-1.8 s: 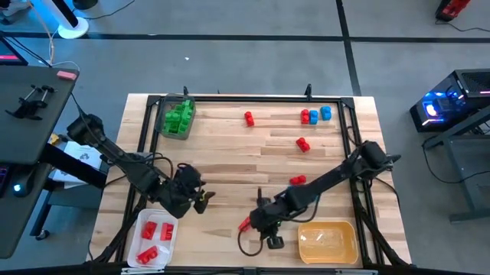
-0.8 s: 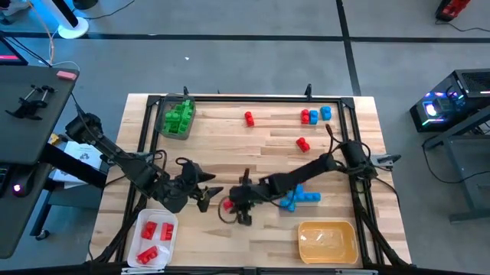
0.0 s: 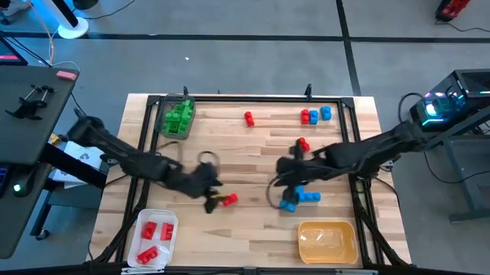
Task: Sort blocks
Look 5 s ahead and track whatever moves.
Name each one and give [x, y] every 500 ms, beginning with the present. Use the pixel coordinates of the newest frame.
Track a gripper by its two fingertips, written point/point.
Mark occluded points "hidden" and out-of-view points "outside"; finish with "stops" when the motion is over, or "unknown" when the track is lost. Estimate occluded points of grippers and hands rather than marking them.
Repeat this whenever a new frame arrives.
red block: [230, 199] [230, 199] [230, 201] [228, 202] [224, 202] [204, 190] [197, 225] [195, 231] [192, 233] stops
robot's left gripper: [224, 186]/[229, 198] [231, 193]/[238, 205] [231, 192]/[237, 203] [226, 194]/[233, 205] [226, 197]/[228, 201] [201, 187]/[206, 196] [173, 222]/[180, 229] [188, 222]/[193, 232] [187, 221]/[196, 231] [190, 222]/[200, 231] [192, 223]/[203, 233]
robot's right gripper: [277, 179]/[277, 179] [292, 171]/[292, 171] [291, 172]/[291, 172] [290, 172]/[290, 172] [290, 172]/[290, 172] [287, 166]/[287, 166] stops

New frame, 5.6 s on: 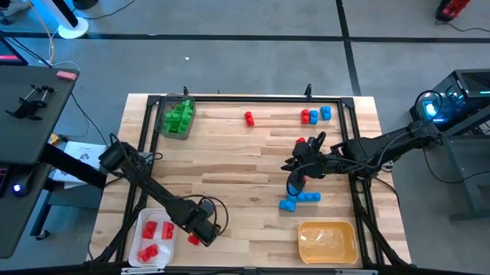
red block: [194, 238] [205, 224] hidden hidden [165, 252] stops
red block: [298, 180] [298, 180] [298, 180] [298, 180] [298, 180] [298, 180] [298, 180] [296, 180] [263, 183] [221, 190] [211, 192]
robot's left gripper: [197, 227]/[201, 231] [210, 214]/[212, 217] [192, 206]/[193, 210] [150, 236]/[153, 239] [158, 226]/[167, 236] [207, 152]/[217, 158] [237, 164]/[242, 171] [229, 174]/[234, 183] [213, 181]/[219, 190] [216, 179]/[221, 190] [206, 189]/[204, 201]
robot's right gripper: [285, 163]/[285, 163] [285, 163]/[285, 163] [286, 163]/[286, 163] [286, 162]/[286, 162] [282, 164]/[282, 164] [298, 168]/[298, 168] [319, 177]/[319, 177] [310, 179]/[310, 179] [281, 181]/[281, 181] [268, 173]/[268, 173] [286, 155]/[286, 155]

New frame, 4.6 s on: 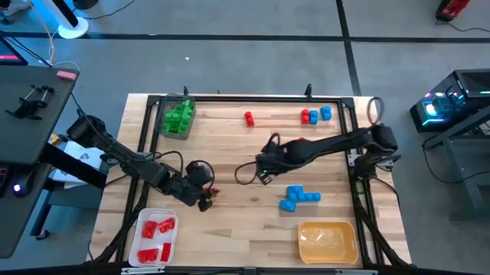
red block: [211, 192] [211, 192] [213, 195] [196, 206] [170, 227] [158, 236] stops
red block: [303, 144] hidden [303, 144] [303, 144] hidden hidden [303, 144] [303, 144] [296, 148] [276, 157] [264, 161]
robot's left gripper: [215, 181]/[219, 192] [209, 187]/[207, 200] [209, 189]/[207, 200] [205, 198]/[205, 202] [153, 239]/[154, 244] [150, 238]/[153, 250] [200, 182]/[204, 193] [239, 136]/[245, 144] [242, 135]/[247, 143] [233, 146]/[236, 157] [235, 150]/[238, 162]
robot's right gripper: [273, 167]/[273, 167] [288, 157]/[288, 157] [290, 163]/[290, 163] [290, 160]/[290, 160] [287, 151]/[287, 151] [286, 153]/[286, 153] [314, 143]/[314, 143] [314, 139]/[314, 139] [308, 143]/[308, 143] [288, 151]/[288, 151] [264, 149]/[264, 149]

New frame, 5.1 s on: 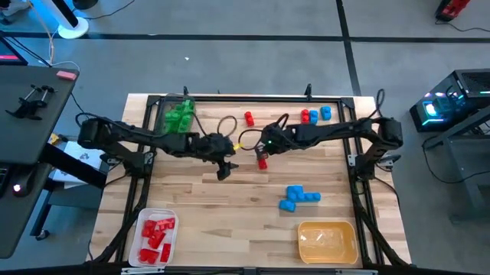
red block: [262, 162] [262, 162] [260, 163] [254, 167] [252, 168] [251, 170] [251, 172] [250, 174] [249, 170] [231, 159] [183, 196]
robot's left gripper: [236, 154]/[238, 166] [237, 165]/[241, 176] [233, 162]/[235, 173] [229, 164]/[230, 176] [231, 164]/[232, 176] [233, 163]/[235, 175] [246, 167]/[246, 179] [254, 167]/[255, 179] [253, 170]/[253, 178] [235, 144]/[236, 150] [183, 201]/[184, 206]
robot's right gripper: [266, 148]/[266, 148] [270, 151]/[270, 151] [262, 155]/[262, 155] [252, 162]/[252, 162] [255, 157]/[255, 157] [252, 165]/[252, 165] [272, 146]/[272, 146] [288, 137]/[288, 137] [287, 137]/[287, 137] [286, 135]/[286, 135] [282, 134]/[282, 134]

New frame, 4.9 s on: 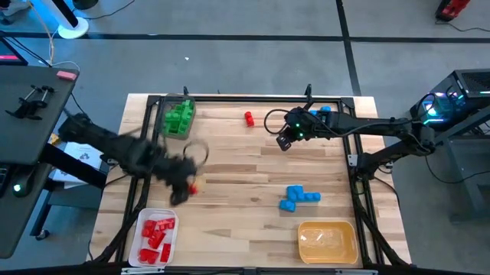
red block: [189, 189] [161, 225] hidden [155, 227] stops
red block: [249, 119] [249, 119] [249, 119] [249, 119] [249, 119] [249, 119] [248, 124] [248, 129] [247, 128] [245, 130] [242, 134]
robot's left gripper: [191, 186]/[192, 191] [161, 225]/[163, 233] [158, 225]/[163, 236] [226, 143]/[232, 153] [244, 109]/[251, 117] [248, 110]/[248, 110] [246, 109]/[246, 109] [238, 133]/[238, 133] [246, 107]/[246, 107] [247, 120]/[247, 120] [245, 125]/[245, 125]

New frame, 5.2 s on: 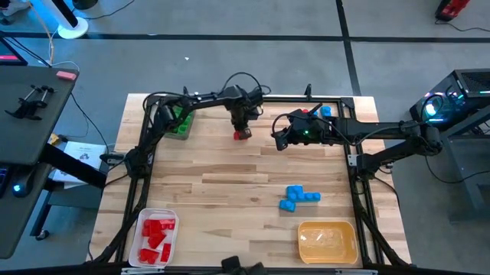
red block: [241, 135] [242, 154] [240, 169] [240, 169] [240, 169] [240, 169] [239, 169] [224, 168] [199, 179] [188, 207] [193, 203]
robot's left gripper: [241, 131]/[241, 131] [243, 153]/[243, 153] [242, 159]/[242, 159] [233, 161]/[233, 161] [247, 153]/[245, 159] [246, 165]/[240, 175] [244, 166]/[239, 176] [234, 159]/[233, 164] [188, 183]/[187, 191] [174, 214]/[175, 220] [190, 190]/[191, 202]
robot's right gripper: [275, 135]/[275, 135] [275, 135]/[275, 135] [279, 133]/[279, 133] [296, 128]/[296, 128] [295, 129]/[295, 129] [294, 131]/[294, 131] [295, 132]/[295, 132] [295, 132]/[295, 132] [288, 130]/[288, 130] [281, 133]/[281, 133] [280, 140]/[280, 140]

